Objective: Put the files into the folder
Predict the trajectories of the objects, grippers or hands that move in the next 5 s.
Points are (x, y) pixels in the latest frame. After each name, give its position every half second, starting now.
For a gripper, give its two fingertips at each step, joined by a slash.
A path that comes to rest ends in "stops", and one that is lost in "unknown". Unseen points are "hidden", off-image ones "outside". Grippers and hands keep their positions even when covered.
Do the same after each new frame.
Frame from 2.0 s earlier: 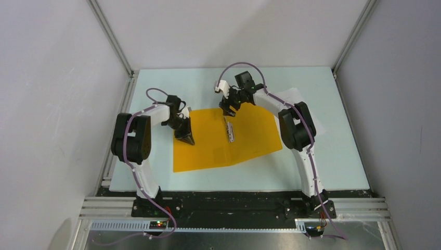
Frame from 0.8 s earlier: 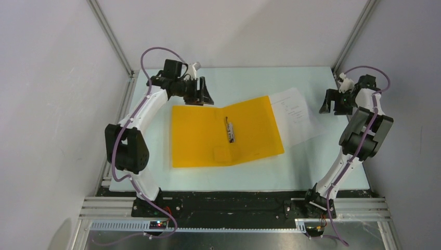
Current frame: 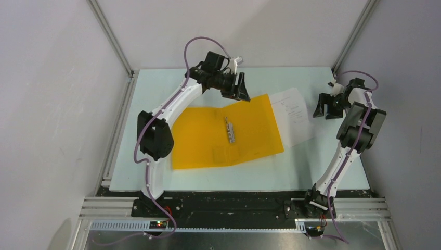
yellow folder: (227, 134) (227, 134) (227, 134) (227, 134) (226, 134) (219, 133) (210, 133) stops
robot's left gripper: (242, 100)/(250, 100) (277, 103)/(288, 103) (287, 119)/(300, 117) (265, 126)/(279, 123) (252, 132)/(266, 129) (226, 132)/(240, 129) (247, 113)/(262, 113) (256, 119)/(272, 116) (264, 122)/(278, 117) (269, 124)/(283, 117) (271, 123)/(283, 115)
robot's right gripper: (314, 117)/(326, 119) (310, 126)/(321, 128) (309, 129)/(319, 133) (309, 128)/(320, 133) (309, 128)/(320, 133) (309, 128)/(320, 133) (309, 128)/(320, 133) (311, 127)/(322, 131) (306, 116)/(318, 119) (303, 118)/(313, 120) (299, 118)/(309, 121)

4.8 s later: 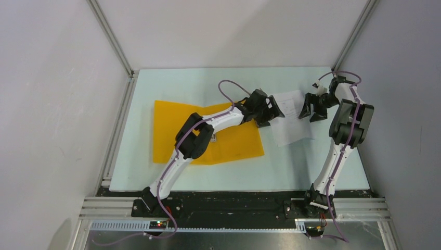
white sheet with sparse text: (289, 118) (287, 117) (289, 116) (287, 114) (285, 113) (284, 112) (284, 111) (281, 110) (278, 112) (275, 113) (272, 110)
robot's left gripper: (270, 124)/(284, 117) (270, 120)/(282, 112) (272, 119)/(283, 111) (273, 119)/(283, 111) (273, 121)/(283, 114) (273, 122)/(283, 114) (272, 122)/(283, 115) (271, 123)/(282, 116) (268, 123)/(279, 117) (266, 123)/(276, 117) (256, 113)/(259, 111)
robot's right gripper: (299, 118)/(309, 121) (299, 118)/(308, 122) (299, 117)/(307, 122) (300, 113)/(305, 120) (294, 110)/(296, 119) (295, 106)/(293, 118) (292, 105)/(290, 117) (290, 109)/(287, 117) (280, 116)/(282, 127) (279, 110)/(280, 121) (281, 114)/(284, 124)

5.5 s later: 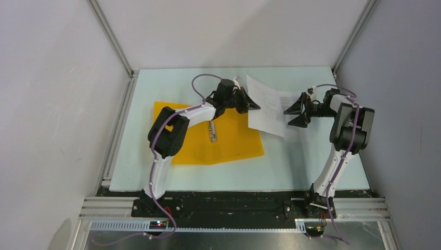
white sheet with sparse text: (269, 108) (263, 109) (263, 111) (263, 110) (267, 110) (271, 110) (262, 107) (252, 105) (242, 103) (238, 116) (233, 124)
robot's left gripper: (260, 108)/(260, 108) (258, 109)/(258, 109) (260, 107)/(260, 107) (264, 103)/(264, 103) (261, 110)/(261, 110) (260, 111)/(260, 111) (254, 112)/(266, 105) (210, 92)/(225, 88) (184, 108)/(199, 101) (182, 110)/(198, 104) (182, 111)/(198, 105)
robot's right gripper: (284, 113)/(288, 123) (278, 119)/(282, 131) (277, 115)/(279, 128) (273, 113)/(274, 126) (280, 108)/(278, 120) (282, 108)/(281, 114) (281, 110)/(281, 110) (268, 85)/(268, 85) (248, 103)/(248, 103) (246, 121)/(246, 121) (241, 120)/(241, 120)

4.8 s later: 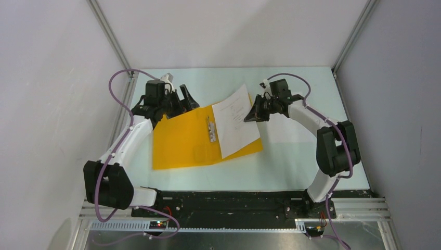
white sheet with sparse text: (236, 123) (232, 124) (232, 125) (231, 129) (231, 130) (231, 131) (231, 132) (233, 132) (234, 124) (233, 128) (233, 130)
robot's right gripper: (245, 120)/(245, 120) (239, 119)/(239, 119) (238, 120)/(238, 120) (235, 123)/(235, 123) (238, 125)/(238, 125) (239, 126)/(239, 126) (236, 126)/(236, 126) (237, 131)/(237, 131) (238, 119)/(238, 119) (237, 124)/(237, 124) (242, 130)/(242, 130)

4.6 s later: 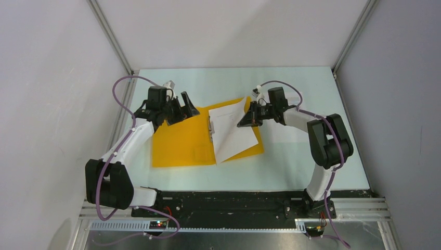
robot's left gripper: (183, 119)/(198, 113) (182, 119)/(197, 113) (182, 120)/(197, 113) (182, 120)/(197, 113) (182, 120)/(197, 113) (182, 121)/(197, 114) (216, 105)/(232, 102) (261, 106)/(278, 103) (262, 116)/(277, 110) (266, 120)/(279, 112) (269, 121)/(282, 113)
robot's right gripper: (238, 125)/(238, 125) (242, 130)/(242, 130) (243, 128)/(243, 128) (242, 129)/(244, 131) (239, 129)/(253, 134) (245, 125)/(260, 130) (295, 109)/(310, 115) (303, 113)/(317, 117) (302, 110)/(315, 114) (297, 109)/(309, 114) (289, 107)/(297, 115)

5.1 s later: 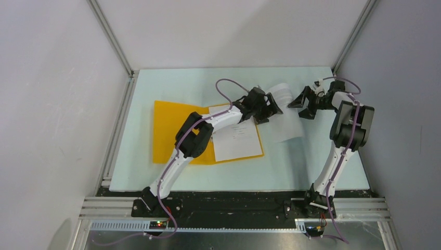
white sheet with printed paragraphs: (285, 113) (284, 115) (286, 116) (293, 115) (292, 117) (290, 117) (288, 117) (287, 117) (286, 117) (275, 110) (259, 100)
robot's left gripper: (269, 121)/(282, 113) (271, 122)/(284, 115) (272, 126)/(283, 118) (277, 118)/(286, 112) (274, 117)/(282, 112) (277, 108)/(285, 102) (277, 109)/(285, 105) (266, 108)/(274, 102) (277, 111)/(285, 106) (278, 110)/(278, 110) (261, 96)/(261, 96)
robot's right gripper: (289, 106)/(296, 115) (284, 103)/(283, 115) (288, 102)/(284, 114) (290, 111)/(286, 123) (289, 112)/(286, 122) (283, 118)/(284, 126) (279, 122)/(281, 128) (279, 122)/(282, 128) (278, 123)/(281, 128) (278, 120)/(281, 127) (283, 105)/(284, 108)

